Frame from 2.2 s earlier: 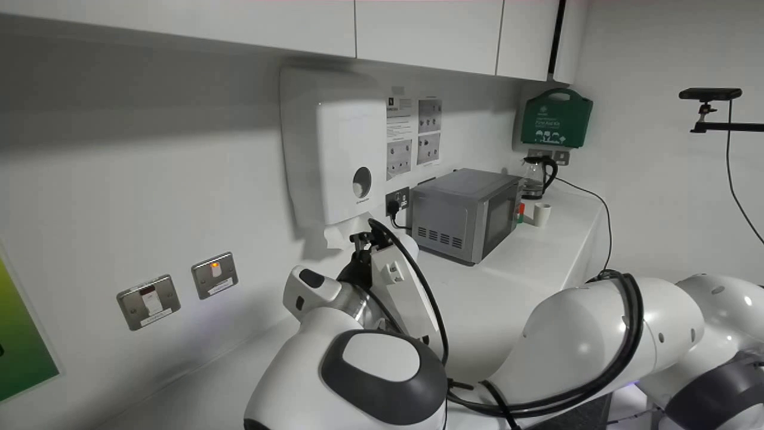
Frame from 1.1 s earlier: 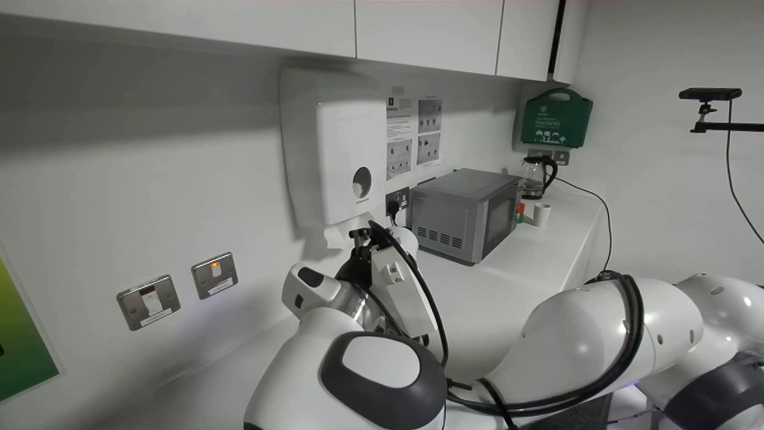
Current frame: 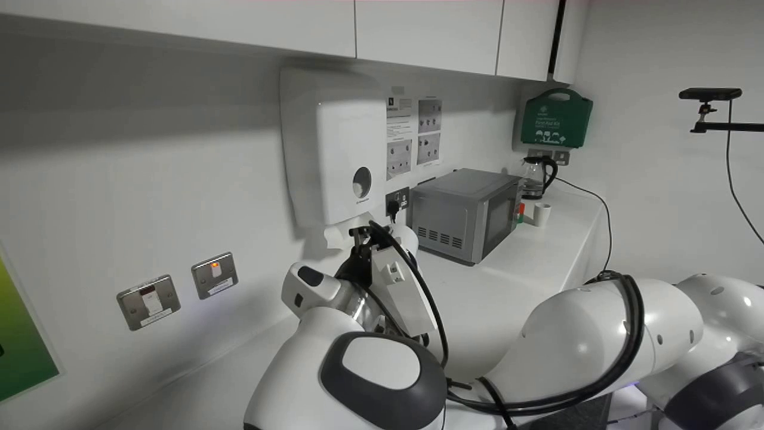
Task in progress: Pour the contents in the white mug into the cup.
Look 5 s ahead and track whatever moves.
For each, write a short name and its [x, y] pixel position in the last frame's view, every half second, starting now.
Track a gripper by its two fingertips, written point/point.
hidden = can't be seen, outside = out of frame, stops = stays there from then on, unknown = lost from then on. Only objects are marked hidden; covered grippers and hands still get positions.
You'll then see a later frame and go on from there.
white mug with dark rim: [394, 252] [394, 251] [394, 248] [394, 246] [394, 244] [395, 241] [395, 239] [395, 236] stops
gripper: [388, 227]/[389, 230] [388, 226]/[389, 229] [388, 225]/[389, 228] [388, 221]/[389, 224] [388, 219]/[389, 221] [388, 216]/[389, 219] [388, 215]/[389, 217] [388, 212]/[389, 214] stops

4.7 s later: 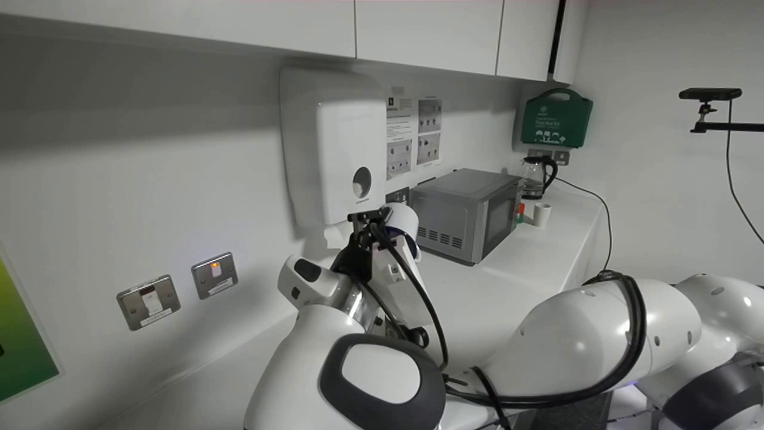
white mug with dark rim: [395, 232] [395, 229] [395, 227] [395, 223] [395, 220] [394, 223] [384, 234] [370, 252] [366, 263] [378, 274] [392, 281]
gripper: [387, 207]/[388, 210] [387, 205]/[388, 208] [387, 202]/[388, 204] [387, 198]/[388, 200] [386, 194]/[388, 196] [386, 195]/[387, 197] [375, 208]/[376, 210] [363, 225]/[365, 228] [361, 240]/[362, 243] [366, 257]/[367, 260] [388, 260]/[389, 263]

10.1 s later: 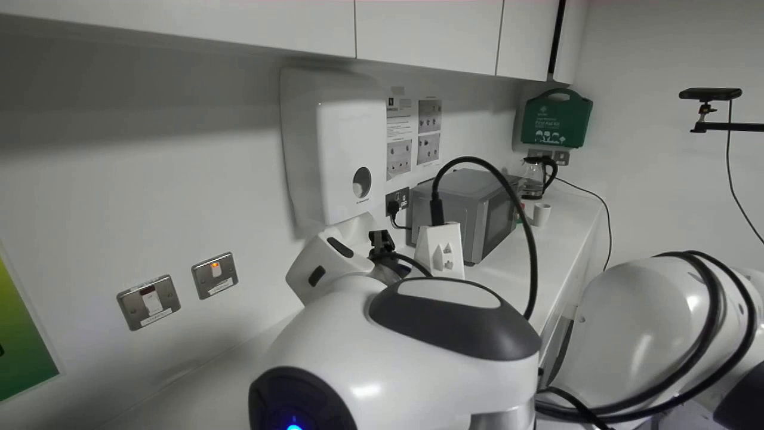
white mug with dark rim: [394, 272] hidden hidden [388, 315] [386, 318] [382, 324] [375, 331] [373, 333] [374, 332] [379, 333] [390, 339]
gripper: [393, 255]/[393, 258] [395, 254]/[395, 257] [399, 269]/[398, 272] [399, 282]/[399, 285] [400, 289]/[400, 292] [391, 296]/[390, 299] [383, 307]/[382, 310] [378, 311]/[377, 314] [378, 308]/[377, 310] [390, 311]/[389, 314] [399, 313]/[398, 316]

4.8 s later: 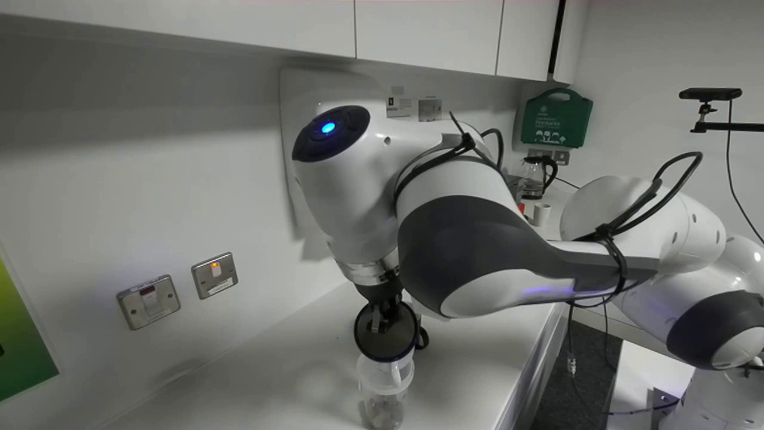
white mug with dark rim: [387, 338] [395, 340] [395, 343] [395, 346] [393, 346] [390, 345] [384, 342] [373, 345] [359, 347] [346, 343] [342, 338]
gripper: [395, 312]/[395, 315] [404, 314]/[403, 317] [404, 314]/[404, 317] [404, 318]/[403, 321] [403, 322]/[402, 325] [403, 320]/[402, 323] [400, 324]/[398, 326] [393, 329]/[391, 331] [381, 335]/[379, 337] [367, 332]/[365, 334] [365, 327]/[362, 328]

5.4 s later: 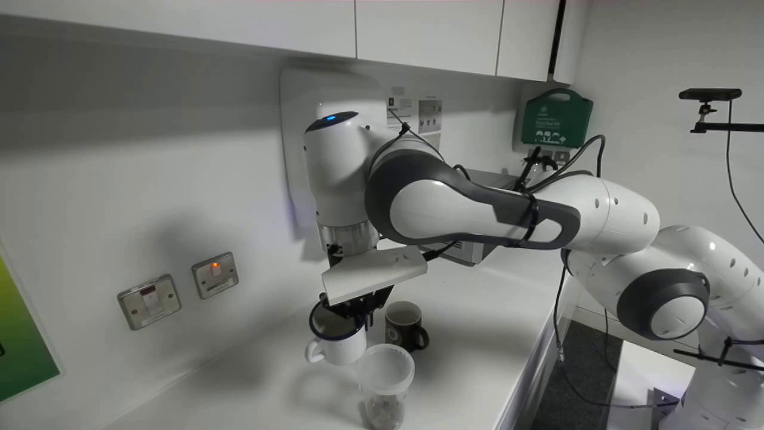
white mug with dark rim: [339, 333] [339, 338] [340, 324] [341, 305] [341, 289] [341, 289] [340, 289] [340, 290] [342, 287] [346, 280] [351, 272]
gripper: [365, 327]/[362, 328] [366, 331]/[363, 332] [366, 329]/[363, 330] [367, 307]/[364, 308] [364, 291]/[362, 291] [365, 289]/[362, 289] [363, 293]/[361, 294] [363, 294]/[361, 294] [364, 294]/[362, 295] [370, 279]/[368, 279] [372, 277]/[369, 277]

